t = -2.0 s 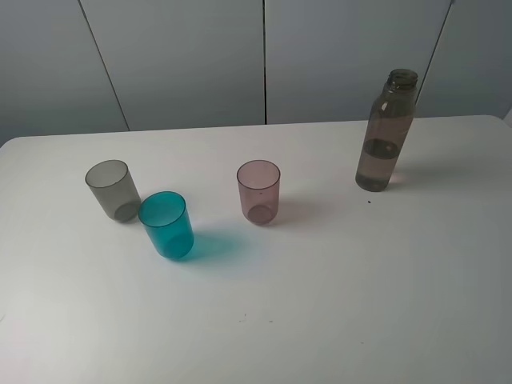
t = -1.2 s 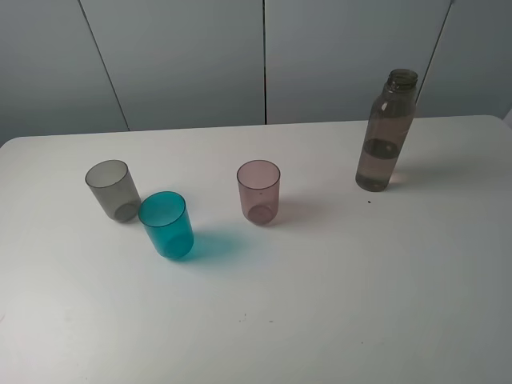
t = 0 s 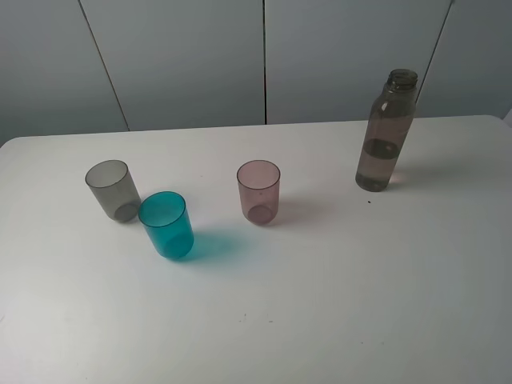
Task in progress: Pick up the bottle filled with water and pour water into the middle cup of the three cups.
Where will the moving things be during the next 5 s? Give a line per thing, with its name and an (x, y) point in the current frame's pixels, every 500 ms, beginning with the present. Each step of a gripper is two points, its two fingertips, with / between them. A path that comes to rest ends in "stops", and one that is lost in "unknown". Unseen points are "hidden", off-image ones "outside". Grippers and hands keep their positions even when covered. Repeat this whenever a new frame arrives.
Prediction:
black robot gripper: outside outside outside (397, 118)/(414, 86) (383, 155)/(399, 132) (368, 180)/(381, 163) (363, 173)/(372, 153) (359, 167)/(365, 146) (350, 157)/(355, 134) (345, 163)/(350, 141) (345, 159)/(350, 136)

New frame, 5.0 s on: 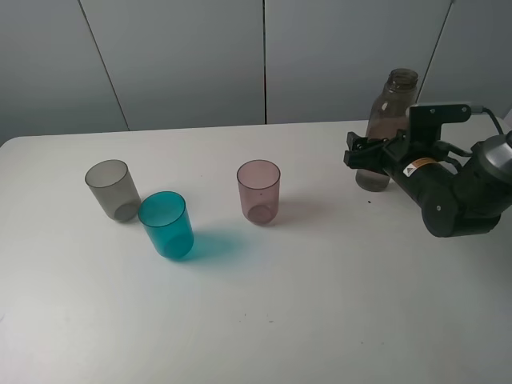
smoky brown transparent bottle: (386, 132) (384, 132) (377, 133) (338, 119) (279, 94) (221, 69) (189, 77) (181, 92) (177, 101) (171, 108) (166, 114)
black robot gripper: (345, 158)/(350, 135) (345, 158)/(354, 134) (341, 159)/(351, 136) (305, 144)/(318, 123) (250, 116)/(269, 101) (194, 89)/(219, 78) (174, 104)/(196, 82) (177, 120)/(190, 87) (176, 125)/(181, 88) (171, 130)/(168, 89) (166, 134)/(155, 90)

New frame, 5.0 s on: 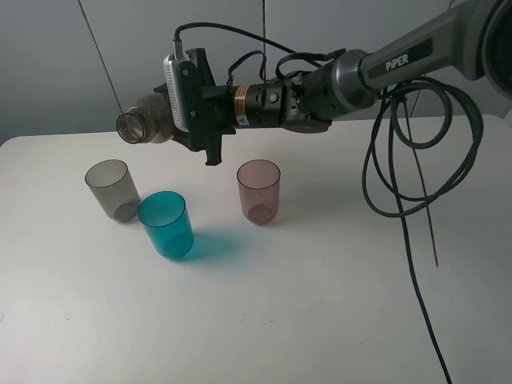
smoky brown transparent bottle: (166, 114) (166, 117) (167, 118) (169, 117) (170, 115) (170, 112) (168, 107) (167, 101) (165, 93) (163, 79) (160, 65)
black robot gripper: (166, 134)/(155, 90) (168, 135)/(151, 91) (174, 133)/(150, 94) (180, 129)/(149, 95) (183, 125)/(149, 95) (184, 119)/(147, 93) (184, 108)/(143, 89) (184, 97)/(140, 84) (180, 91)/(142, 79) (167, 94)/(158, 72) (154, 98)/(173, 65)

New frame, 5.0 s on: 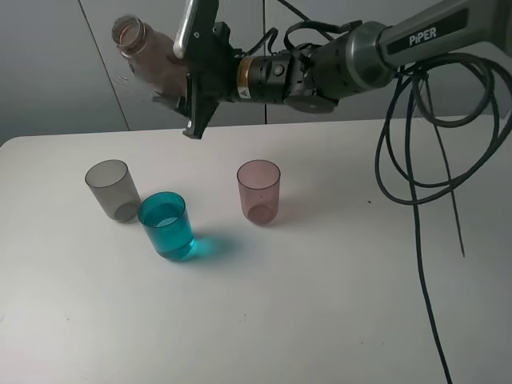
smoky brown transparent bottle: (160, 64) (249, 74) (339, 83) (356, 109) (354, 121) (355, 124) stops
black robot gripper: (153, 98)/(174, 64) (231, 99)/(257, 76) (310, 101)/(340, 88) (327, 121)/(357, 116) (326, 130)/(355, 128) (324, 140)/(364, 128) (366, 143)/(404, 134) (475, 76)/(508, 64) outside outside outside

